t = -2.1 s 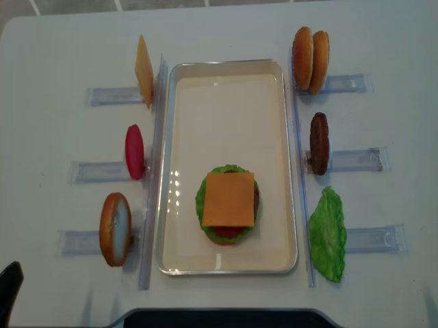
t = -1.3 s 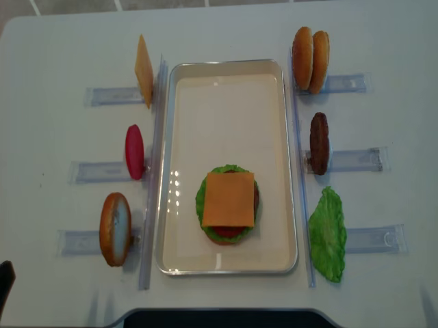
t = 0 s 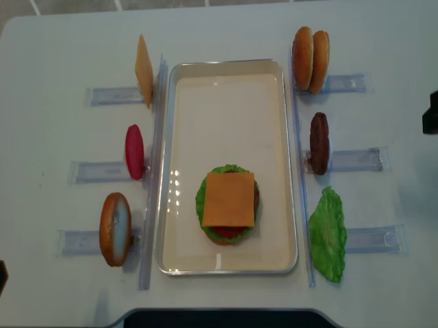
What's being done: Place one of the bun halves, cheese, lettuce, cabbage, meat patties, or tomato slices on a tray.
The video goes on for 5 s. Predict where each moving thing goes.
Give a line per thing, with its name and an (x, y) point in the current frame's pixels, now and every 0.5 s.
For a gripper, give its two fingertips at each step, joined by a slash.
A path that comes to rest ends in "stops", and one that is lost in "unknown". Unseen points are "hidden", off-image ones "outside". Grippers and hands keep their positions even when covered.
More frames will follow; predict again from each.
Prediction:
right gripper: (424, 128)/(437, 131) (413, 51)/(437, 55) outside outside outside outside (285, 18)/(322, 21) (285, 30)/(322, 30) (285, 36)/(322, 35) (285, 50)/(316, 48) (290, 49)/(312, 47)

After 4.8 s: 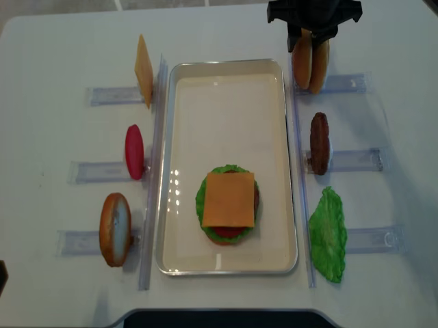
sesame top bun half: (302, 59) (299, 57) (290, 45) (285, 28) (284, 42) (266, 85) (246, 132) (236, 153) (227, 169) (221, 180) (221, 187)
right gripper: (290, 51)/(313, 48) (291, 47)/(309, 45) (284, 33)/(300, 32) (279, 15)/(296, 15) (280, 29)/(299, 32) (266, 71)/(283, 76) (250, 119)/(266, 127) (240, 141)/(256, 149) (230, 158)/(246, 165) (223, 170)/(240, 177) (223, 176)/(240, 183)

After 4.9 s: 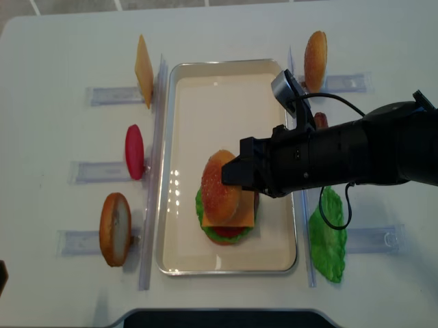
sesame top bun half: (221, 187) (221, 187) (222, 187) (222, 187) (222, 187) (224, 189) (227, 190) (229, 192) (231, 193) stops
right gripper: (223, 176)/(240, 182) (223, 176)/(240, 183) (223, 176)/(240, 183) (223, 176)/(240, 183) (223, 175)/(240, 183) (222, 175)/(243, 185) (221, 177)/(245, 187) (220, 179)/(247, 190) (222, 181)/(250, 191) (230, 181)/(254, 189) (238, 156)/(264, 166)

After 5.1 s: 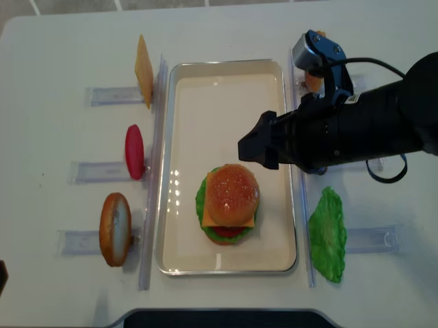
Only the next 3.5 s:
right gripper: (240, 151)/(266, 161) (268, 123)/(291, 130) (332, 89)/(355, 89) (374, 90)/(397, 87) (397, 115)/(418, 108) (426, 161)/(433, 154) outside outside

